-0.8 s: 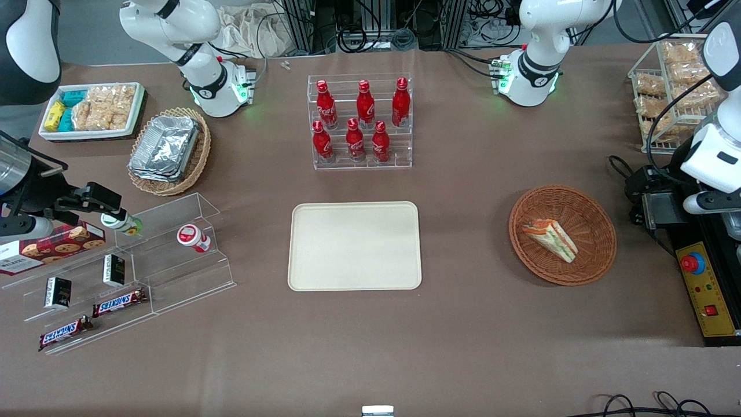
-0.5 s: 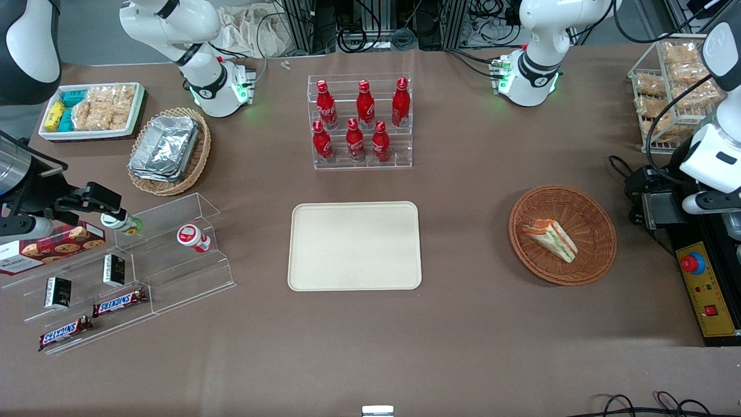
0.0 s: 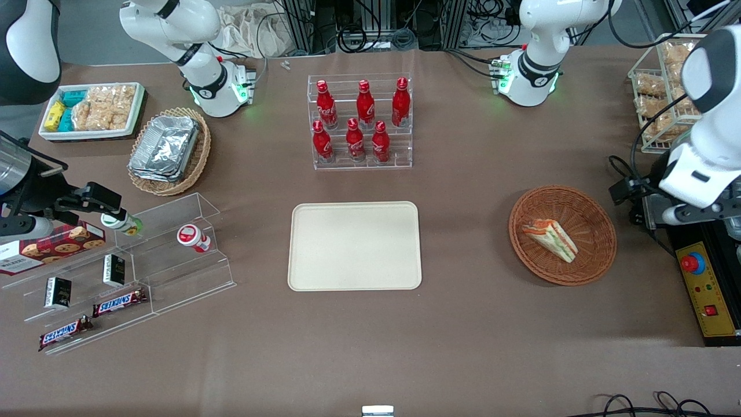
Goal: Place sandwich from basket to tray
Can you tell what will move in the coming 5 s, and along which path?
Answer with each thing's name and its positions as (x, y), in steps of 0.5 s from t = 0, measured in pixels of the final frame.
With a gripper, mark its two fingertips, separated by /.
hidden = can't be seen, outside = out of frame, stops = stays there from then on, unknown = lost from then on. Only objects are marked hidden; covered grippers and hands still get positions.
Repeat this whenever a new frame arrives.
triangular sandwich: (551, 239) (551, 239) (551, 239) (553, 238) (563, 233) (574, 227) (550, 219) (512, 210) (465, 214) (419, 229) (404, 237)
gripper: (614, 203)/(658, 196) (576, 225)/(608, 208) (554, 245)/(575, 222) (544, 245)/(563, 222) (547, 244)/(557, 230) (569, 234)/(575, 226) (571, 216)/(575, 211) (513, 202)/(519, 200) (462, 199)/(467, 199) (409, 216)/(414, 217) (398, 229)/(403, 230)

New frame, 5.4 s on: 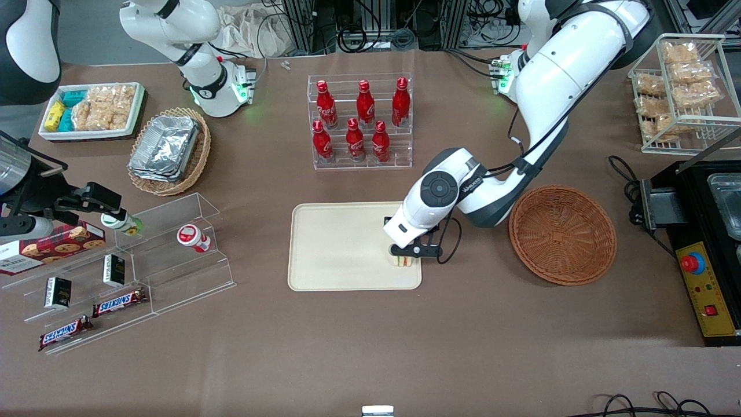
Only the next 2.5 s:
gripper: (395, 233)/(414, 233) (438, 232)/(474, 228) (513, 216)/(554, 208) (537, 214)/(578, 203) (571, 217)/(614, 207) (615, 209)/(661, 204)

